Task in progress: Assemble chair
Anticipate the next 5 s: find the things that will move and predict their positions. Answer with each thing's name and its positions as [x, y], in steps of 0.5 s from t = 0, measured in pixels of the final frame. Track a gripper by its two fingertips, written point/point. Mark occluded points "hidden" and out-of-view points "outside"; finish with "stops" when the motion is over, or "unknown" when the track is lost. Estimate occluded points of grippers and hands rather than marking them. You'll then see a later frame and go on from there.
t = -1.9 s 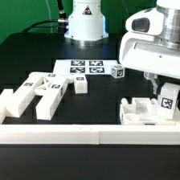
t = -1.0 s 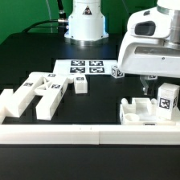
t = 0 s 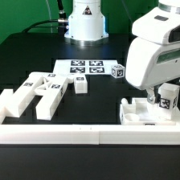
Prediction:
white chair leg: [168, 102] [166, 102] [166, 102] [169, 102] [169, 103] [169, 104] stops
gripper: [156, 101]/[178, 92] [163, 99]/[173, 95] [161, 98]/[174, 96] [162, 97]/[178, 98] [162, 96]/[178, 99] [163, 96]/[176, 102] [159, 94]/outside [152, 93]/outside [153, 96]/outside [154, 99]/outside [162, 99]/[175, 96]

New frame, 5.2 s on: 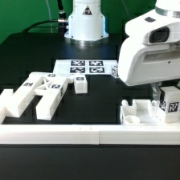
gripper: [162, 99]/[175, 96] [162, 97]/[177, 97] [164, 96]/[178, 99] [166, 95]/[178, 101] [161, 93]/outside [159, 92]/outside [155, 94]/outside [154, 95]/outside [153, 99]/outside [156, 100]/outside [162, 99]/[175, 98]

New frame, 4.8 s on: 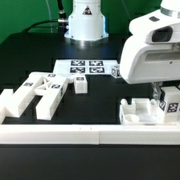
gripper: [162, 99]/[175, 97] [162, 98]/[177, 99] [164, 96]/[178, 100] [166, 95]/[178, 101] [169, 97]/[178, 103] [164, 94]/outside [159, 97]/outside [155, 100]/outside [155, 103]/outside [162, 103]/[176, 102] [162, 103]/[177, 103]

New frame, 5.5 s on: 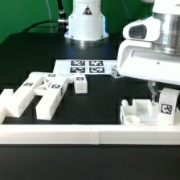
white chair leg: [168, 107] [169, 107] [169, 108] [169, 108] [169, 108] [169, 108] [169, 108] [169, 108] [169, 108] [165, 108] [158, 107]
white chair seat: [147, 116] [147, 117] [147, 117] [147, 117] [147, 117] [147, 117] [147, 117] [147, 117] [147, 117] [143, 116] [139, 114]
gripper: [161, 102]/[177, 105] [162, 101]/[176, 106] [166, 101]/[174, 107] [167, 101]/[171, 108] [162, 97]/[176, 111] [157, 99]/outside [154, 100]/outside [152, 102]/outside [154, 104]/outside [159, 104]/[175, 104] [149, 101]/[164, 105]

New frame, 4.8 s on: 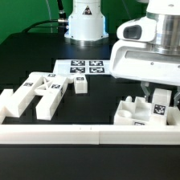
white chair leg: [161, 107] [153, 106] [152, 106] stops
white chair seat: [140, 114] [136, 113] stops
gripper: [154, 102]/[169, 105] [145, 101]/[159, 105] [135, 90]/[170, 95] [131, 73]/[165, 78] [131, 73]/[165, 78] [99, 64]/[130, 65] [96, 65]/[127, 67] [76, 69]/[104, 69] [75, 70]/[103, 69] [66, 69]/[92, 68] [66, 71]/[91, 67]

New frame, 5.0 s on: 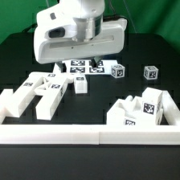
gripper: [66, 71]/[91, 67] [65, 74]/[90, 70] [63, 74]/[89, 72] [61, 74]/[86, 75] [61, 73]/[86, 73] [64, 75]/[89, 73] [67, 76]/[92, 73] [68, 76]/[93, 73] [70, 81]/[94, 78] [72, 85]/[95, 82] [76, 85]/[91, 83]

